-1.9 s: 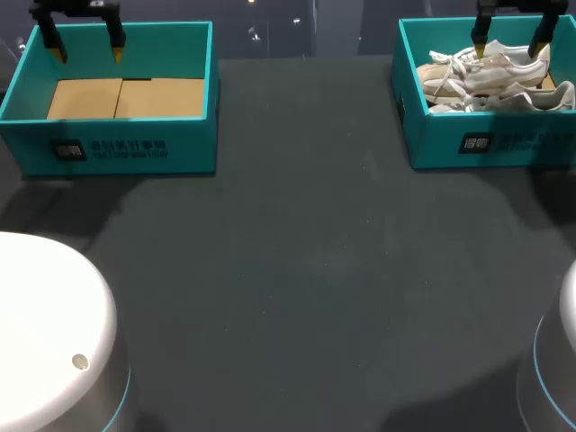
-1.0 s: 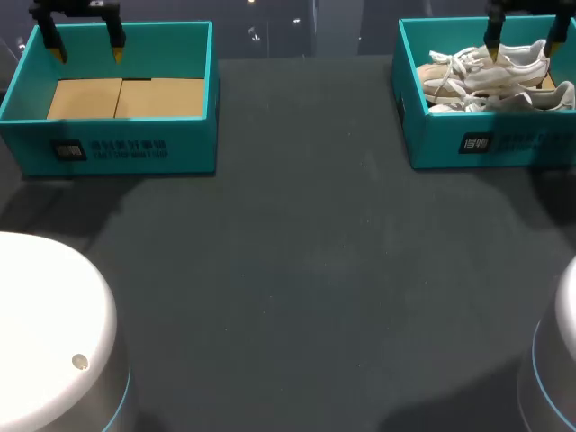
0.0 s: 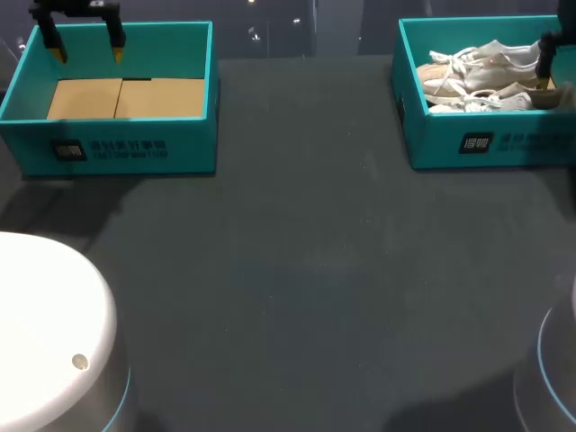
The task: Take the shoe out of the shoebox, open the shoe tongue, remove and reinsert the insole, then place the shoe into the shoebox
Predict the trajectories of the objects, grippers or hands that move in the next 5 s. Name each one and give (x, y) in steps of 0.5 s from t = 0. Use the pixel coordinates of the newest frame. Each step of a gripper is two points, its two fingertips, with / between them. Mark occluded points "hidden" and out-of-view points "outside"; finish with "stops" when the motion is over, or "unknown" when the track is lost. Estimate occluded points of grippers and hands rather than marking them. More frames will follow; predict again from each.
white sneaker: (501, 109) (501, 109) (501, 109) (501, 108) (501, 103) (508, 95) (513, 78) (519, 62) (523, 55) (514, 48) (483, 67)
robot's right gripper: (544, 89)/outside (548, 100)/outside (550, 113)/outside (552, 114)/(571, 113) (557, 114)/(567, 114) (572, 103)/outside outside outside outside outside (574, 48)/outside

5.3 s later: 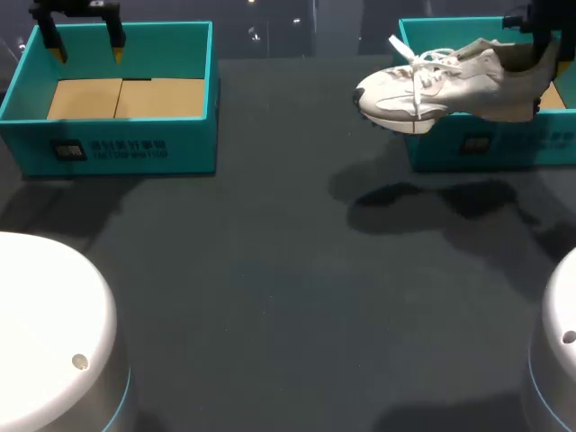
white sneaker: (456, 88) (442, 124) (426, 158) (406, 190) (386, 222) (368, 243) (350, 262) (340, 271) stops
robot's right gripper: (544, 75)/(552, 74) (536, 90)/(544, 89) (512, 141)/(519, 140) (493, 173)/(500, 173) (476, 203)/(483, 203) (452, 235)/(458, 235) (435, 249)/(441, 249) (423, 263)/(429, 263) (413, 270)/(431, 270) (389, 257)/(441, 256) (402, 243)/(454, 231)

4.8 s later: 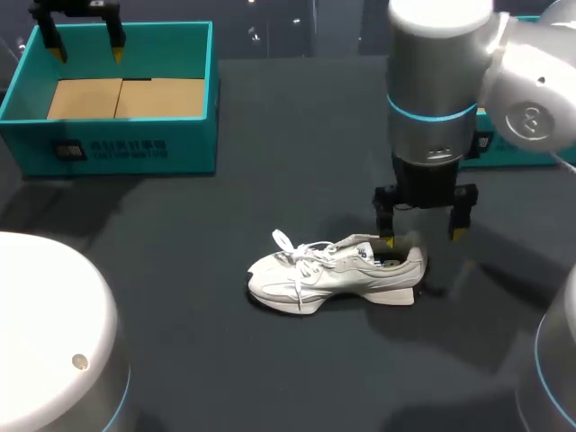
robot's right gripper: (392, 244)/(445, 237) (416, 241)/(463, 224) (446, 247)/(475, 224) (473, 266)/(475, 237) (479, 270)/(477, 238) (484, 283)/(480, 244) (477, 284)/(475, 243) (465, 289)/(463, 248) (441, 292)/(440, 253) (422, 294)/(421, 255) (408, 292)/(406, 253)

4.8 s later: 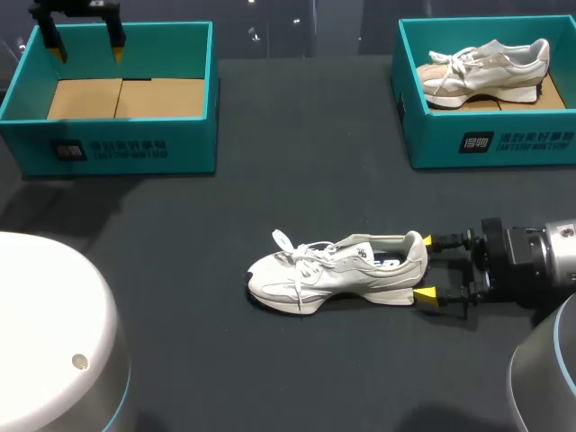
robot's left gripper: (69, 61)/(117, 61) (69, 61)/(117, 61) (69, 61)/(117, 61) (69, 61)/(117, 61) (69, 61)/(117, 61) (70, 61)/(117, 61) (107, 83)/(157, 79) (159, 116)/(213, 116) (163, 120)/(217, 120) (214, 181)/(270, 184) (238, 188)/(293, 192)
robot's right gripper: (414, 294)/(412, 255) (401, 295)/(397, 255) (389, 296)/(385, 257) (385, 293)/(380, 258) stops

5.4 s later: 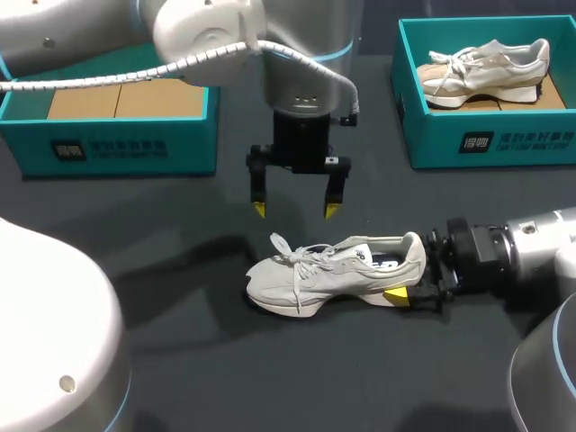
robot's left gripper: (266, 212)/(321, 213) (291, 214)/(345, 215) (317, 228)/(368, 229) (328, 243)/(376, 247) (325, 251)/(369, 261) (320, 253)/(355, 266) (326, 251)/(365, 265) (335, 252)/(355, 261) (326, 247)/(338, 251) (300, 245)/(301, 245) (270, 260)/(272, 260)

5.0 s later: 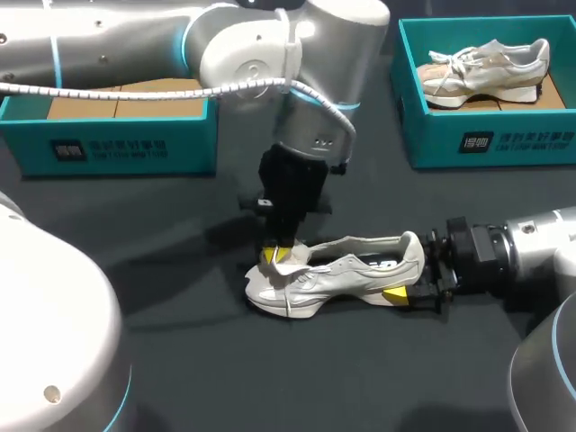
robot's left gripper: (270, 260)/(272, 260) (241, 281)/(265, 277) (235, 276)/(279, 268) (277, 237)/(316, 237) (301, 227)/(302, 227) (331, 223)/(331, 223) (352, 230)/(352, 230) (359, 232)/(359, 232) (373, 254)/(373, 254) (378, 260)/(378, 260) (365, 275)/(365, 275)

